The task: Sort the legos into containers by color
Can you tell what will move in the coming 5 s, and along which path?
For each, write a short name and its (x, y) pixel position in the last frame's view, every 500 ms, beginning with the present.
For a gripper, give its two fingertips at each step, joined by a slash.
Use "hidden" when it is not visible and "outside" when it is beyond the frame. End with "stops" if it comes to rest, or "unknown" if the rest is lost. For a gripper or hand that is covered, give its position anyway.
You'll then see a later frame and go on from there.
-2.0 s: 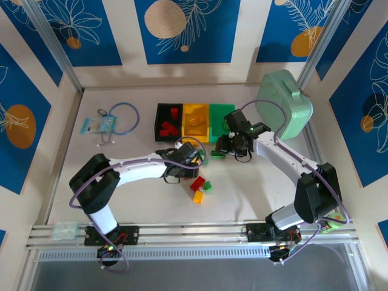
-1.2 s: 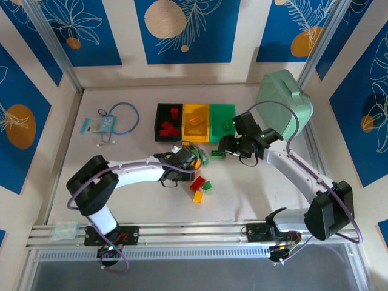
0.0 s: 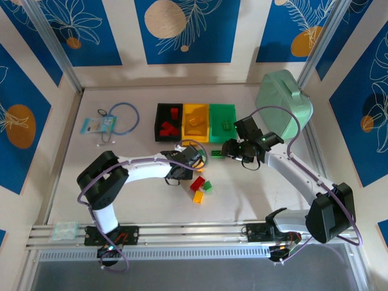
red lego brick: (198, 184) (198, 184) (198, 184) (198, 184) (198, 184) (198, 184) (196, 183) (193, 181) (190, 179) (188, 160) (185, 133)
robot's left gripper: (180, 173)/(186, 173) (168, 154)/(173, 154) (165, 125)/(170, 125) (159, 116)/(172, 114) (153, 133)/(166, 132) (147, 161)/(160, 160) (143, 171)/(156, 168) (143, 171)/(157, 168) (143, 171)/(156, 168) (144, 166)/(157, 163) (142, 166)/(155, 163)
robot's right gripper: (226, 152)/(237, 155) (226, 153)/(237, 155) (221, 160)/(231, 162) (218, 164)/(229, 165) (210, 173)/(223, 172) (189, 180)/(206, 176) (188, 186)/(209, 178) (189, 187)/(205, 181) (184, 182)/(197, 177) (182, 157)/(195, 153) (179, 130)/(192, 128)

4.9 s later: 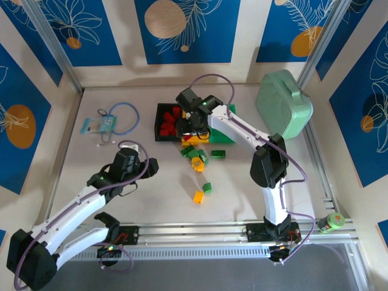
red lego brick: (189, 135) (170, 124) (169, 123) (168, 121) (168, 121) (168, 121) (168, 121) (168, 121) hidden hidden hidden
robot's left gripper: (142, 166)/(155, 163) (139, 167)/(151, 164) (138, 170)/(151, 168) (157, 176)/(170, 178) (185, 192)/(198, 198) (187, 192)/(200, 197) (188, 193)/(200, 198) (185, 187)/(192, 188) (185, 135)/(192, 135) (190, 121)/(197, 121) (182, 125)/(195, 126)
robot's right gripper: (183, 134)/(197, 132) (166, 120)/(178, 118) (160, 119)/(180, 116) (180, 122)/(203, 119) (215, 151)/(237, 152) (223, 156)/(244, 159) (224, 158)/(245, 160) (224, 157)/(244, 160) (223, 161)/(243, 165) (223, 162)/(242, 167) (218, 169)/(238, 171)

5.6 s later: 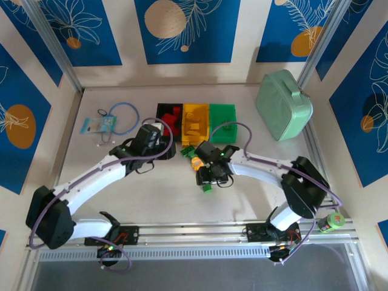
small green lego brick: (207, 188) hidden hidden hidden (221, 124) (222, 126) (223, 130) stops
robot's left gripper: (159, 148)/(172, 147) (150, 161)/(163, 160) (150, 161)/(163, 160) (149, 167)/(162, 165) (150, 169)/(163, 168) (151, 170)/(164, 169) (153, 172)/(166, 172) (171, 167)/(184, 169) (190, 164)/(203, 166) stops
robot's right gripper: (203, 181)/(215, 180) (204, 187)/(213, 186) (206, 173)/(211, 173) (216, 128)/(221, 128) (218, 122)/(222, 123) (219, 123)/(223, 124) (213, 123)/(227, 124) (211, 144)/(225, 144) (221, 152)/(235, 154) (226, 154)/(240, 157) (226, 155)/(240, 158)

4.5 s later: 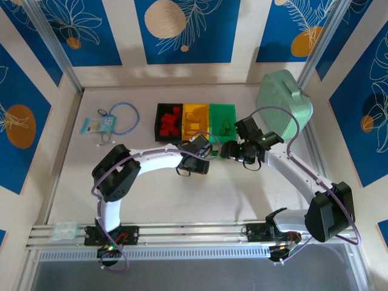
robot's left gripper: (190, 166)/(204, 169) (192, 165)/(202, 168) (190, 168)/(199, 171) (188, 139)/(198, 141) (190, 126)/(199, 128) (197, 122)/(206, 124) (195, 123)/(206, 124) (187, 122)/(200, 124) (166, 142)/(180, 144) (152, 164)/(166, 164) (150, 166)/(164, 166)
robot's right gripper: (226, 154)/(240, 157) (226, 155)/(240, 158) (226, 155)/(240, 158) (228, 160)/(241, 163) (228, 163)/(241, 166) (233, 161)/(247, 166) (231, 164)/(246, 169) (227, 163)/(244, 168) (217, 152)/(231, 155) (212, 151)/(226, 154) (211, 151)/(225, 152)

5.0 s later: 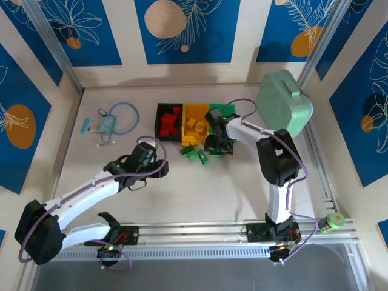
dark green lego brick: (217, 153) (218, 153) hidden hidden (226, 125) (224, 124) (218, 126) stops
square green lego brick: (193, 155) (193, 155) (193, 155) (193, 155) (193, 155) (193, 155) (193, 155) (193, 155) hidden (193, 157) (195, 163)
robot's left gripper: (150, 166)/(164, 166) (151, 165)/(164, 165) (151, 165)/(164, 165) (149, 165)/(162, 165) (148, 173)/(161, 172) (150, 174)/(162, 174) (153, 172)/(166, 172) (171, 160)/(184, 161) (185, 151)/(197, 152) (188, 149)/(199, 150) (195, 158)/(204, 159)
robot's right gripper: (211, 151)/(225, 152) (213, 155)/(226, 156) (217, 155)/(224, 156) (217, 143)/(224, 144) (230, 123)/(237, 124) (226, 120)/(233, 121) (221, 118)/(234, 120) (222, 137)/(235, 138) (224, 146)/(237, 149) (226, 150)/(238, 152) (227, 152)/(238, 155)

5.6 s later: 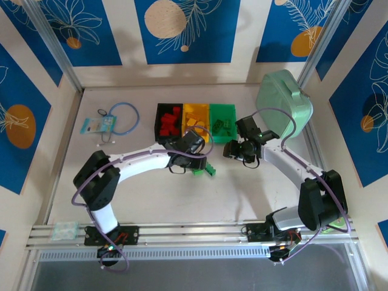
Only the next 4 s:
square green lego brick: (198, 170) hidden hidden hidden hidden hidden (218, 131) (217, 131) hidden
robot's left gripper: (190, 161)/(202, 163) (188, 171)/(201, 173) (193, 170)/(206, 171) (194, 169)/(202, 171) (205, 143)/(214, 145) (217, 125)/(225, 126) (218, 122)/(231, 126) (195, 126)/(209, 130) (165, 160)/(179, 162)
robot's right gripper: (228, 154)/(240, 157) (229, 157)/(241, 160) (231, 160)/(243, 163) (233, 161)/(244, 164) (236, 164)/(247, 168) (234, 169)/(246, 174) (233, 169)/(246, 173) (220, 165)/(233, 166) (208, 164)/(220, 163)

